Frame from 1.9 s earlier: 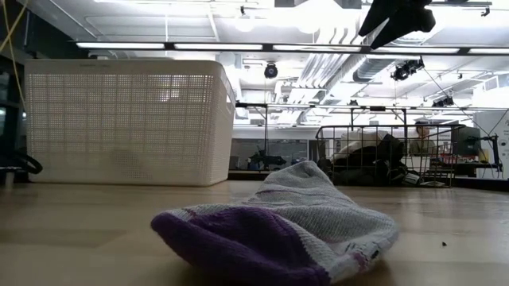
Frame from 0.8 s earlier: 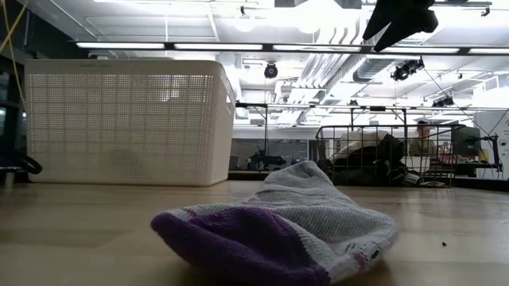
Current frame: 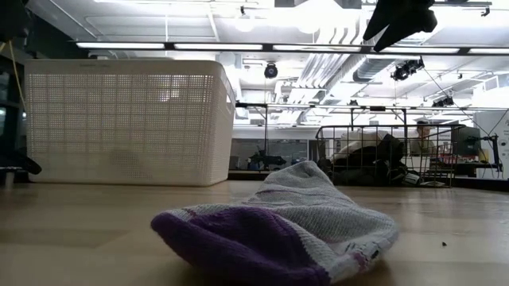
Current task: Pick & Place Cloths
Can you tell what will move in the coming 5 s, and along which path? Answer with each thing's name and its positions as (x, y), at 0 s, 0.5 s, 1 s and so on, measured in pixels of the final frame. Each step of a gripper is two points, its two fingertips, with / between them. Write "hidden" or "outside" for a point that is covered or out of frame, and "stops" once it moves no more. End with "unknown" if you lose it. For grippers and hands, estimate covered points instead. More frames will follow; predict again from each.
robot's left gripper: outside outside outside outside outside outside outside outside (175, 6)/outside outside outside
robot's right gripper: (366, 41)/(376, 51) (366, 41)/(376, 51) (366, 41)/(376, 51) (374, 61)/(384, 68) (374, 61)/(384, 68) (374, 60)/(384, 68) (373, 59)/(382, 68) outside/(355, 21) outside/(341, 14) outside outside

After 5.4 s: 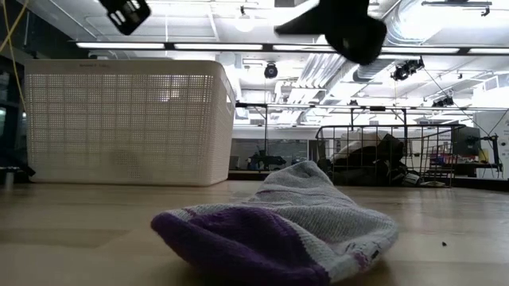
grey and purple sock: (280, 228) (280, 228) (280, 229) (275, 234) (261, 231) (229, 153) (187, 13) (202, 9) (204, 7) (214, 4) hidden
robot's right gripper: outside/(281, 25) (312, 84)/(308, 114) (297, 157)/(296, 168) (301, 177)/(297, 189) (312, 183)/(312, 183) (271, 66)/(271, 66) outside outside outside outside outside

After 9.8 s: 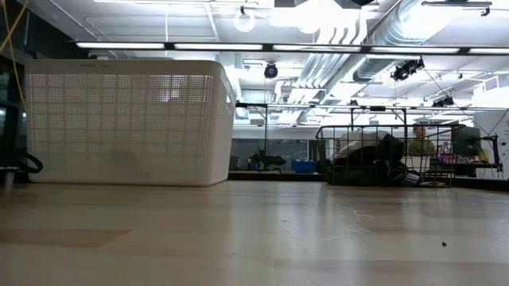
robot's left gripper: outside outside outside outside outside outside outside (190, 12)/outside (160, 11)/outside (147, 8)/outside outside
robot's right gripper: outside outside outside outside outside outside outside outside/(418, 5) outside/(415, 10) (419, 11)/(410, 38) (419, 9)/(410, 36)

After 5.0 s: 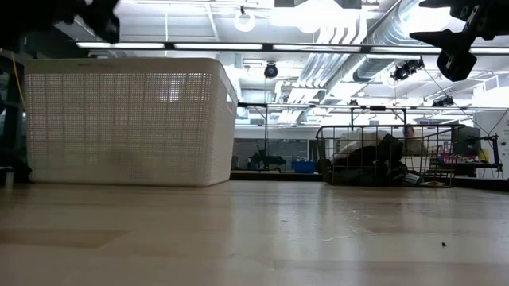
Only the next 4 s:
robot's left gripper: outside (130, 15)/outside (129, 44)/(103, 17) (137, 59)/(119, 35) (136, 63)/(118, 39) (135, 70)/(117, 47) stops
robot's right gripper: (419, 9)/(410, 36) (419, 9)/(410, 35) (419, 9)/(410, 36) (405, 25)/(397, 49) (412, 26)/(399, 50) (418, 52)/(403, 72) stops

